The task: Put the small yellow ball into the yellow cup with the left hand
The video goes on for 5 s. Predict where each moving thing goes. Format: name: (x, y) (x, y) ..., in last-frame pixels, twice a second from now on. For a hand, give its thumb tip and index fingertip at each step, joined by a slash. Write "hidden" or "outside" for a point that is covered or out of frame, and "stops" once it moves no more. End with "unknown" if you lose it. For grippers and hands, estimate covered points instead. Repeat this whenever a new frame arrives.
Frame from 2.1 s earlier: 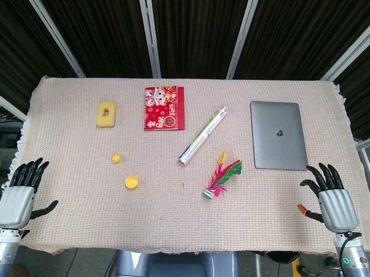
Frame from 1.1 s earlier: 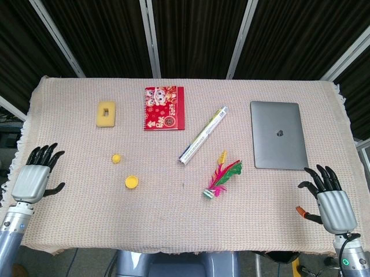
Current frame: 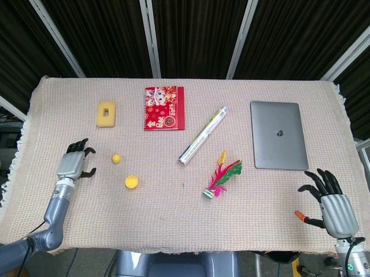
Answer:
small yellow ball: (116, 158) (116, 158) (116, 158) (117, 158) (117, 158) (120, 156) (119, 157) (118, 154) (126, 151) (138, 156) (131, 163)
left hand: (95, 168)/(95, 152) (108, 163)/(108, 148) (113, 164)/(114, 152) (112, 163)/(113, 153) (114, 162)/(115, 153) (119, 162)/(120, 152) (117, 162)/(118, 152) (117, 158)/(117, 148) (124, 156)/(125, 145) (137, 162)/(138, 151) (130, 169)/(131, 158)

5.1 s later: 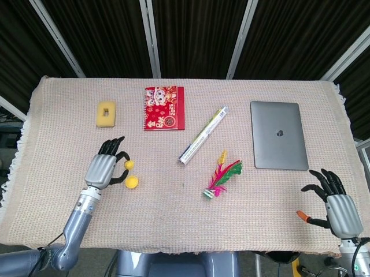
small yellow ball: (129, 164) (122, 169) (118, 170) (109, 171) (119, 176) (126, 179) (125, 182) (121, 183) (119, 182) (121, 181) (126, 180)
left hand: (127, 170)/(128, 159) (120, 175)/(122, 163) (116, 176)/(117, 165) (108, 177)/(108, 166) (118, 181)/(118, 171) (125, 185)/(126, 174) (124, 187)/(125, 177) (120, 188)/(121, 178) (118, 187)/(118, 177) (120, 186)/(120, 176) (125, 185)/(125, 175)

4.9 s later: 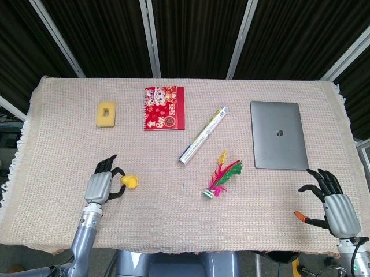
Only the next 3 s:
left hand: (124, 185)/(124, 175) (126, 186)/(126, 176) (128, 186)/(128, 177) (127, 186)/(127, 177) (128, 187)/(127, 173) (118, 180)/(118, 158) (103, 168)/(103, 140)

